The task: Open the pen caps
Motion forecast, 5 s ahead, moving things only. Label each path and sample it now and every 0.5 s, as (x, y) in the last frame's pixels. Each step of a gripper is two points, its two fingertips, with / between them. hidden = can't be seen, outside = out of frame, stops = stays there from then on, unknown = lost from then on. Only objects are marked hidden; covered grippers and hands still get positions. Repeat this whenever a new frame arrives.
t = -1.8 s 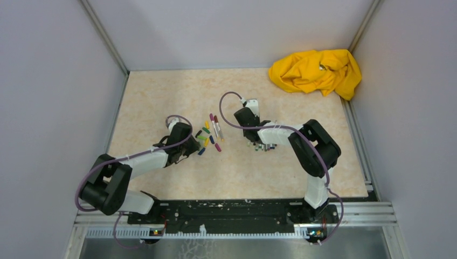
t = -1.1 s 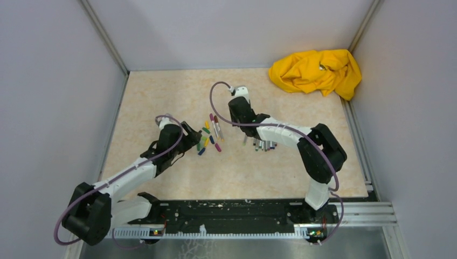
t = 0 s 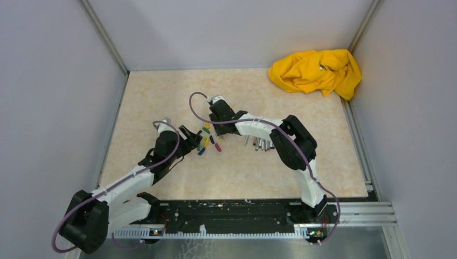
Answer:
white marker body (red-brown ink): (219, 129) hidden hidden hidden hidden (223, 155) (221, 158) stops
red-brown pen cap: hidden hidden hidden hidden (217, 138) (216, 143) stops
robot's left gripper: (190, 143)/(201, 136) (190, 144)/(201, 137) (191, 144)/(202, 137) (198, 144)/(208, 136) (210, 144)/(218, 136) (213, 142)/(218, 136) (215, 141)/(217, 139) stops
robot's right gripper: (218, 131)/(224, 128) (219, 132)/(224, 130) (223, 133)/(224, 133) (233, 140)/(233, 139) (226, 151)/(226, 151) (221, 154)/(222, 154) (219, 157)/(219, 157) stops

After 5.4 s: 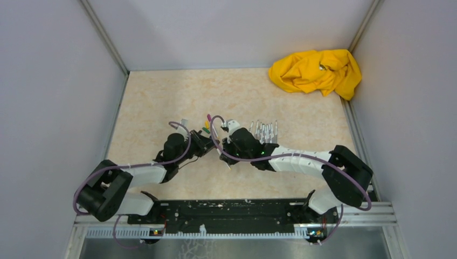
white marker body (red-brown ink): (225, 160) (226, 155) hidden hidden hidden hidden hidden hidden hidden (253, 139) (253, 139)
red-brown pen cap: (216, 144) hidden hidden hidden (208, 127) hidden hidden hidden hidden hidden hidden
robot's left gripper: (218, 142)/(219, 141) (216, 139)/(217, 138) (213, 137)/(214, 136) (214, 136)/(215, 135) (208, 123)/(208, 122) (196, 130)/(197, 129) (192, 142)/(193, 141) (191, 148)/(194, 145) (189, 147)/(196, 142) (188, 146)/(196, 139) (186, 143)/(195, 135)
robot's right gripper: (222, 156)/(222, 156) (223, 152)/(223, 152) (222, 151)/(222, 151) (223, 150)/(223, 150) (244, 163)/(244, 163) (251, 144)/(251, 144) (254, 135)/(254, 135) (253, 134)/(253, 134) (253, 135)/(253, 135) (251, 135)/(255, 135) (249, 123)/(253, 123)

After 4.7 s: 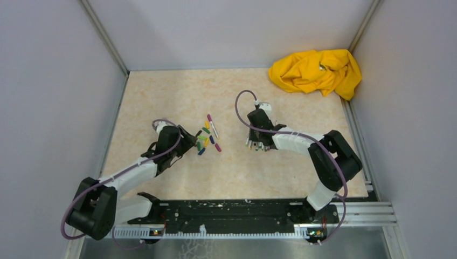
white marker body (purple ink): (214, 129) hidden hidden hidden hidden (224, 135) (224, 139) (224, 147) (224, 154) (223, 159) (221, 161)
purple pen cap: (209, 117) hidden hidden hidden hidden hidden hidden hidden (216, 142) (216, 144) (215, 146)
robot's left gripper: (187, 145)/(195, 138) (186, 142)/(195, 134) (184, 140)/(193, 132) (183, 138)/(191, 130) (183, 139)/(191, 132) (183, 139)/(191, 131) (187, 139)/(195, 132) (199, 138)/(207, 131) (207, 138)/(214, 132) (211, 142)/(218, 136) (214, 141)/(219, 137)
robot's right gripper: (252, 134)/(255, 135) (241, 119)/(246, 118) (218, 128)/(222, 126) (211, 132)/(215, 130) (213, 132)/(216, 131) (216, 132)/(216, 132) (230, 138)/(230, 138) (229, 150)/(229, 150) (225, 157)/(225, 157) (222, 158)/(222, 158) (221, 161)/(221, 161)

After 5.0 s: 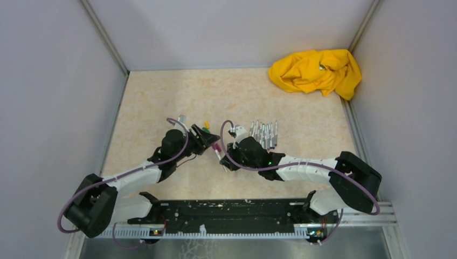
white marker body (purple ink): (221, 161) (220, 161) (220, 162) (222, 162) (226, 162) (233, 164) (247, 164) (249, 149) (251, 137) stops
purple pen cap: (215, 147) (215, 148) (215, 148) (216, 149) (219, 147) (221, 138) (217, 119) (218, 128) (216, 139) stops
robot's left gripper: (214, 141)/(219, 137) (215, 144)/(219, 141) (217, 144)/(218, 143) (218, 143)/(219, 143) (219, 143)/(219, 143) (222, 128)/(223, 128) (218, 115)/(219, 114) (220, 123)/(221, 123) (215, 131)/(221, 129) (213, 129)/(224, 126) (208, 119)/(222, 117)
robot's right gripper: (221, 161)/(221, 161) (221, 162)/(221, 162) (220, 163)/(220, 163) (219, 159)/(223, 158) (217, 157)/(217, 157) (229, 162)/(230, 162) (244, 155)/(244, 155) (258, 132)/(258, 132) (261, 127)/(261, 127) (258, 129)/(265, 129) (256, 120)/(269, 119)

